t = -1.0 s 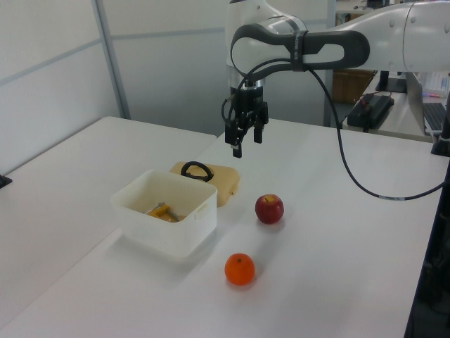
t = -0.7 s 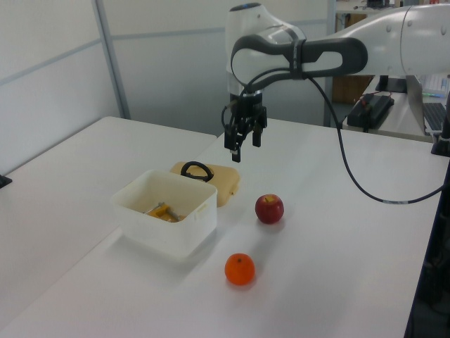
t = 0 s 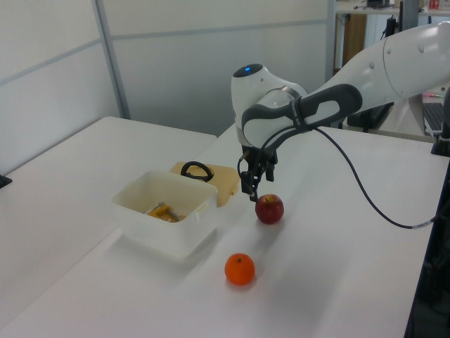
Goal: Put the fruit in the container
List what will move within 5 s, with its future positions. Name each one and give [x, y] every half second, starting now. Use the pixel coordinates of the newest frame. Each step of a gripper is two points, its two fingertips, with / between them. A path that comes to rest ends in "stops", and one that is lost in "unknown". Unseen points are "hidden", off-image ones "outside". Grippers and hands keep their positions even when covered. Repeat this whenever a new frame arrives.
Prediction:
red apple: [269, 209] [269, 209] [270, 210] [257, 189] [229, 166] [198, 184] [193, 211] stops
orange: [240, 269] [240, 269] [240, 269] [240, 269] [240, 269] [240, 269] [240, 269] [240, 269] [240, 269] [240, 269] [233, 260]
gripper: [269, 181]/[254, 199] [272, 195]/[259, 215] [274, 197]/[263, 216] [269, 185]/[256, 202] [241, 150]/[222, 161] [204, 176]/[182, 185] [206, 171]/[179, 181] [233, 207]/[211, 226] [241, 239]/[222, 262] [248, 255]/[231, 281] [241, 252]/[227, 273]

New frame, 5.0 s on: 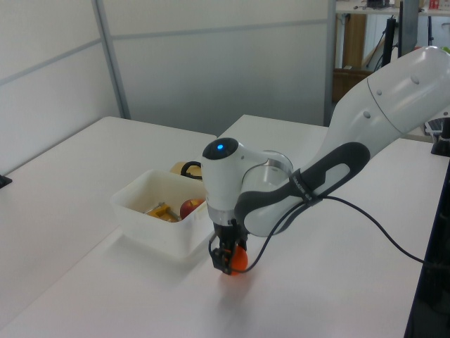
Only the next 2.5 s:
orange: [233, 260] [204, 192] [186, 189] [174, 219] hidden hidden
gripper: [241, 252]/[227, 273] [215, 190]/[195, 202] [199, 187]/[177, 196] [198, 182]/[170, 192] [207, 184]/[180, 196] [238, 175]/[216, 192]

